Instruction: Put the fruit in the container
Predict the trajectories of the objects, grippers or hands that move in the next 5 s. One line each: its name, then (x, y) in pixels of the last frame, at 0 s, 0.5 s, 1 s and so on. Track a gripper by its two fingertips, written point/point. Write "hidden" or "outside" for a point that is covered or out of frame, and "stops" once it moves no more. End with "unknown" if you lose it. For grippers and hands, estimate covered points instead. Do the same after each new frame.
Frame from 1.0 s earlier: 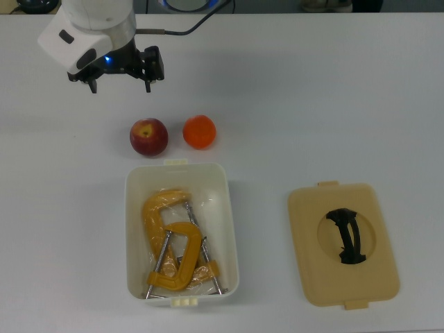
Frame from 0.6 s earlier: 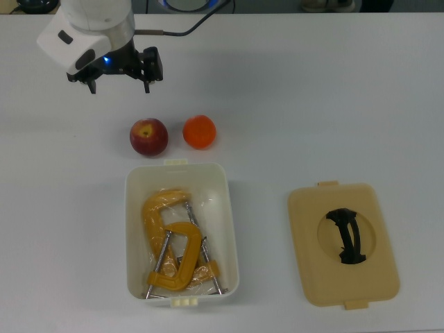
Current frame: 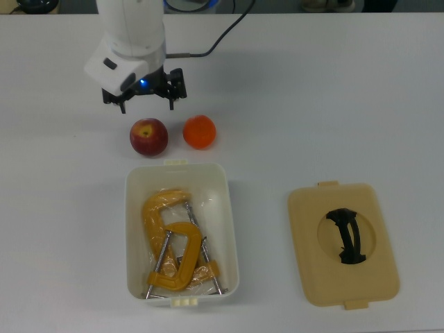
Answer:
red apple: (148, 137) (148, 137) (149, 137) (152, 141) (157, 141) (157, 173) (165, 207) stops
gripper: (126, 110)/(169, 107) (133, 126)/(174, 122) (130, 136)/(169, 131) (131, 139)/(167, 135) (135, 137)/(177, 134) (132, 162)/(180, 164) (140, 144)/(187, 144) (171, 128)/(212, 123) (181, 126)/(219, 119) (182, 131)/(212, 124) (189, 128)/(220, 121)

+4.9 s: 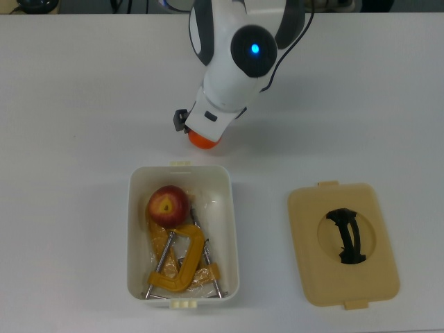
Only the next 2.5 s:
orange: (205, 132) (188, 137) (187, 186) (212, 208) stops
gripper: (188, 130)/(217, 124) (170, 135)/(207, 131) (157, 168)/(203, 168) (124, 127)/(171, 124) (111, 116)/(158, 113) (113, 115)/(160, 111)

